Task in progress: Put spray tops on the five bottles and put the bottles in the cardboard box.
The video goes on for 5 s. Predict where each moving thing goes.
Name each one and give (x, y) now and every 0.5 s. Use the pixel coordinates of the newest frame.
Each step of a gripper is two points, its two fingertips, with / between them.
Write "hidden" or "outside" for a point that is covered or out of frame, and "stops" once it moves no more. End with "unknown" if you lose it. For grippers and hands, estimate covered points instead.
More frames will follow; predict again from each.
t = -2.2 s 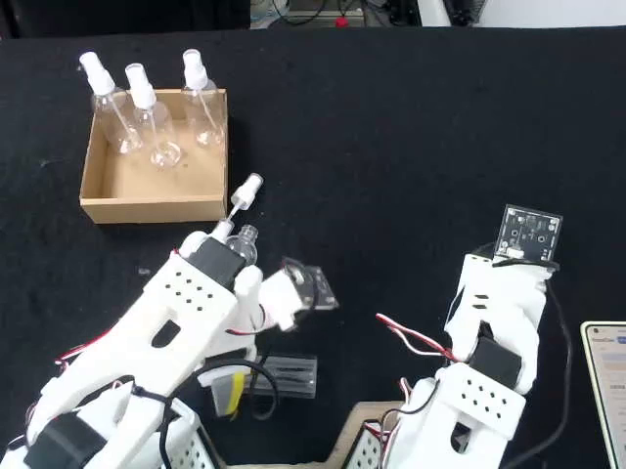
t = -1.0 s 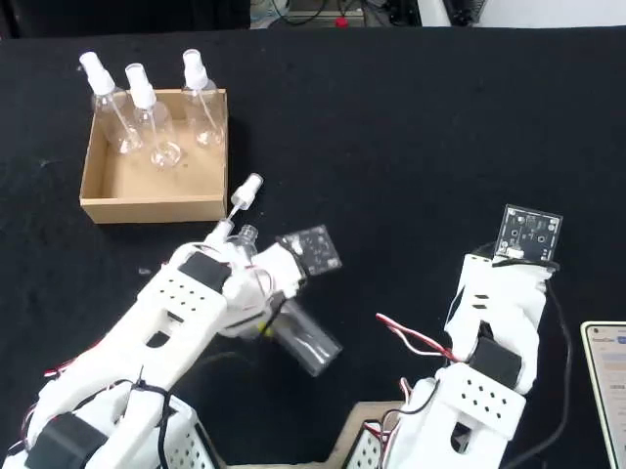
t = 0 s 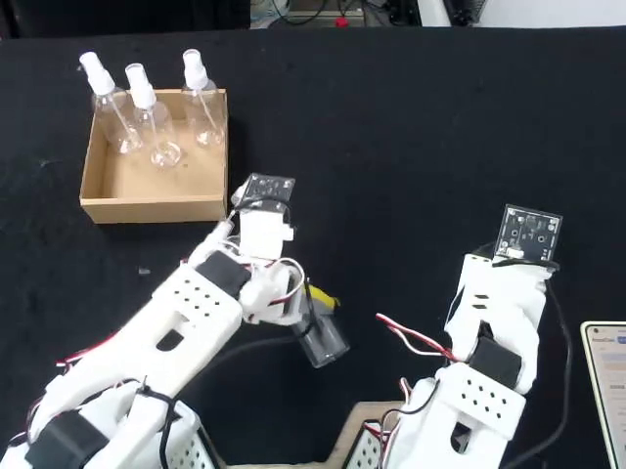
clear plastic bottle: (312, 319) (302, 323) (279, 328) (262, 335) (255, 342) (250, 347) (241, 348) (234, 342) (247, 324) (258, 327) (260, 328)
left gripper: (270, 307)/(339, 303) (266, 305)/(333, 298) (254, 299)/(322, 300) (243, 301)/(310, 313) (238, 311)/(300, 330) (237, 317)/(297, 342) (235, 311)/(289, 337) (226, 300)/(273, 325) (180, 268)/(227, 281) (208, 285)/(263, 303) (243, 298)/(305, 329)
right gripper: (482, 274)/(498, 277) (482, 274)/(498, 277) (482, 274)/(498, 277) (482, 274)/(498, 277) (482, 274)/(498, 277) (482, 274)/(498, 277) (482, 274)/(498, 277) (482, 273)/(497, 276) (480, 271)/(495, 274) (470, 271)/(486, 273) (496, 281)/(511, 284)

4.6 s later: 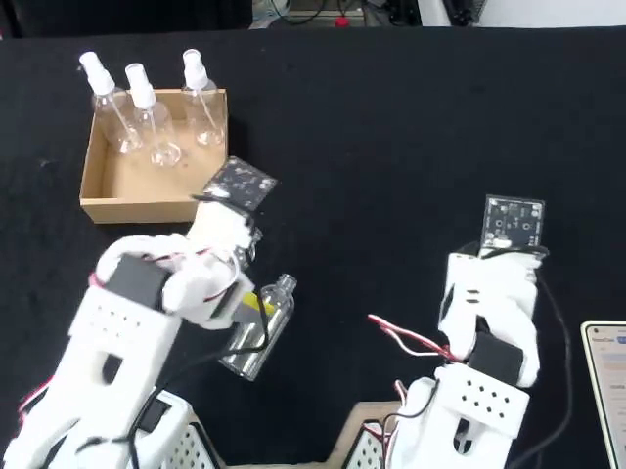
clear plastic bottle: (260, 328) (260, 328) (253, 328) (218, 311) (137, 274) (143, 274) (144, 272) (143, 269) stops
white spray top with tube: hidden (230, 211) (230, 211) (230, 211) (230, 211) (230, 211) (230, 211) (230, 211) (230, 211) (229, 211) (244, 201)
left gripper: (217, 291)/(274, 311) (249, 300)/(313, 333) (249, 298)/(292, 325) (220, 270)/(267, 293) (113, 236)/(173, 232) (110, 243)/(167, 233) (108, 245)/(164, 232) (106, 244)/(161, 230) (105, 243)/(159, 228) stops
right gripper: (468, 271)/(483, 273) (503, 283)/(518, 287) (499, 284)/(515, 287) (485, 279)/(501, 281) (408, 251)/(427, 249) (305, 221)/(328, 216) (254, 202)/(282, 199) (236, 184)/(267, 194) (235, 178)/(262, 193) (241, 179)/(257, 191) (257, 166)/(274, 178)

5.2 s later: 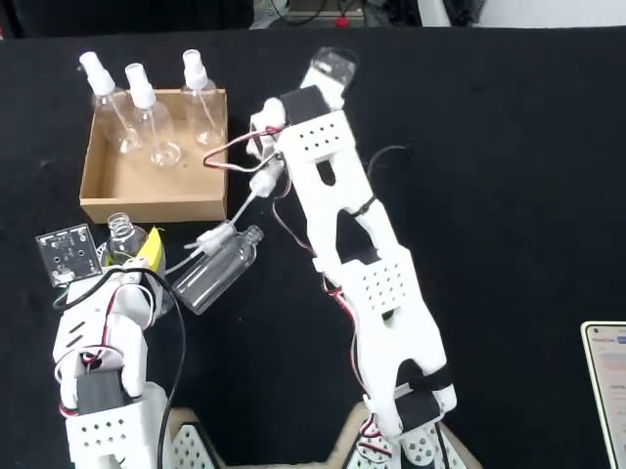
clear plastic bottle: (141, 266) (141, 266) (175, 264) (151, 259) (239, 243) (252, 250) stops
clear plastic bottle: (216, 272) (216, 272) (240, 265) (233, 262) stops
white spray top with tube: (250, 196) (259, 191) (294, 150) (306, 122) (309, 117) (290, 111) (281, 107) (258, 124) (248, 149) (253, 190) (256, 209)
left gripper: (103, 242)/(155, 227) (104, 242)/(156, 227) (145, 236)/(198, 230) (112, 235)/(171, 221) (218, 202)/(271, 214) (236, 210)/(287, 226) (236, 210)/(288, 226) (236, 210)/(288, 226) stops
right gripper: (264, 161)/(281, 173) (269, 142)/(288, 151) (313, 73)/(333, 83) (322, 26)/(344, 32) (320, 18)/(344, 20) (287, 21)/(318, 20) (280, 20)/(310, 11) (234, 56)/(261, 39) (220, 92)/(245, 73) (234, 141)/(256, 125) (241, 166)/(263, 151)

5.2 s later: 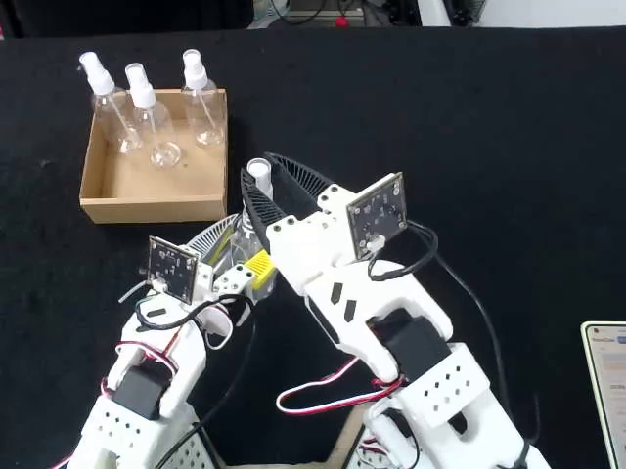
clear plastic bottle: (253, 251) (252, 251) (253, 252) (253, 255) (251, 253) (251, 253) (251, 254) (252, 252) (191, 225) (122, 196) (126, 169)
white spray top with tube: (256, 210) (256, 211) (255, 218) (256, 223) (254, 218) (254, 219) (253, 222) (254, 215) (183, 189) (102, 159) (106, 130)
left gripper: (239, 214)/(289, 232) (237, 214)/(288, 232) (239, 214)/(288, 233) (239, 217)/(288, 235) (237, 215)/(287, 230) (237, 215)/(287, 230) (237, 215)/(287, 231) (237, 215)/(287, 230) (162, 198)/(217, 196) (81, 164)/(141, 149) (86, 138)/(146, 124)
right gripper: (243, 168)/(264, 153) (240, 170)/(262, 155) (239, 181)/(261, 167) (248, 191)/(274, 174) (260, 190)/(297, 165) (253, 172)/(264, 166) (248, 189)/(259, 182) (292, 187)/(303, 177) (314, 200)/(324, 194) (319, 213)/(328, 208) (318, 212)/(327, 207)

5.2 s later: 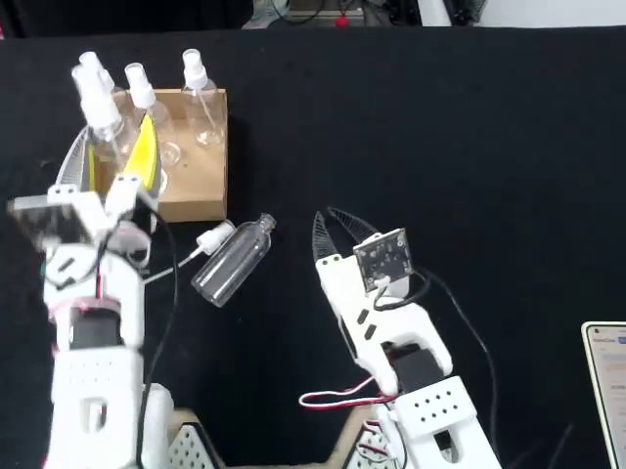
clear plastic bottle: (128, 158) (104, 144) (102, 142) (95, 147) (85, 152) (88, 158) (92, 163) (96, 168) stops
white spray top with tube: (108, 119) (86, 103) (86, 105) (81, 112) (73, 118) (76, 124) (79, 132) (82, 139) stops
left gripper: (88, 127)/(148, 113) (68, 119)/(121, 104) (70, 119)/(117, 105) (64, 126)/(111, 111) (54, 133)/(102, 118) (56, 139)/(105, 124) (56, 142)/(108, 128) (57, 146)/(111, 131) (56, 158)/(113, 142) (54, 183)/(113, 165) (66, 205)/(131, 195)

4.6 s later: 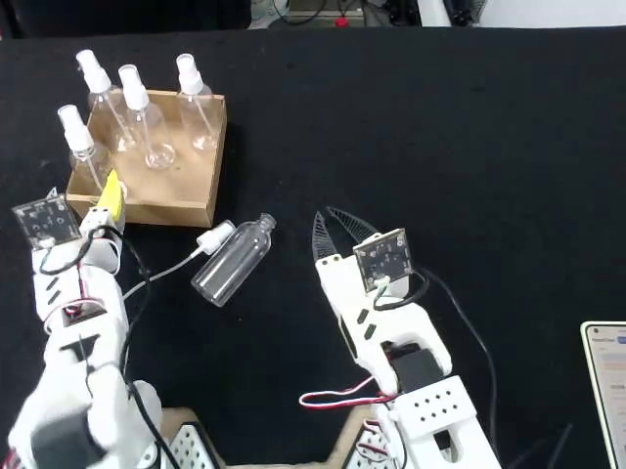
clear plastic bottle: (233, 262) (233, 262) (233, 262) (233, 262) (235, 263) (228, 282) (204, 324) (198, 332) (196, 331) (194, 330) (155, 305)
left gripper: (54, 188)/(113, 170) (75, 208)/(140, 201) (137, 233)/(200, 237) (195, 251)/(254, 269) (207, 248)/(258, 277) (204, 273)/(241, 304) (185, 315)/(216, 351) (182, 318)/(215, 352) (184, 311)/(220, 342) (186, 304)/(225, 332) (140, 282)/(187, 294)
right gripper: (318, 211)/(327, 206) (318, 211)/(327, 206) (318, 211)/(327, 206) (328, 208)/(337, 203) (343, 202)/(353, 199) (343, 202)/(353, 199) (343, 202)/(353, 199) (343, 202)/(353, 199) (343, 202)/(353, 199) (343, 202)/(353, 199) (312, 226)/(321, 221)

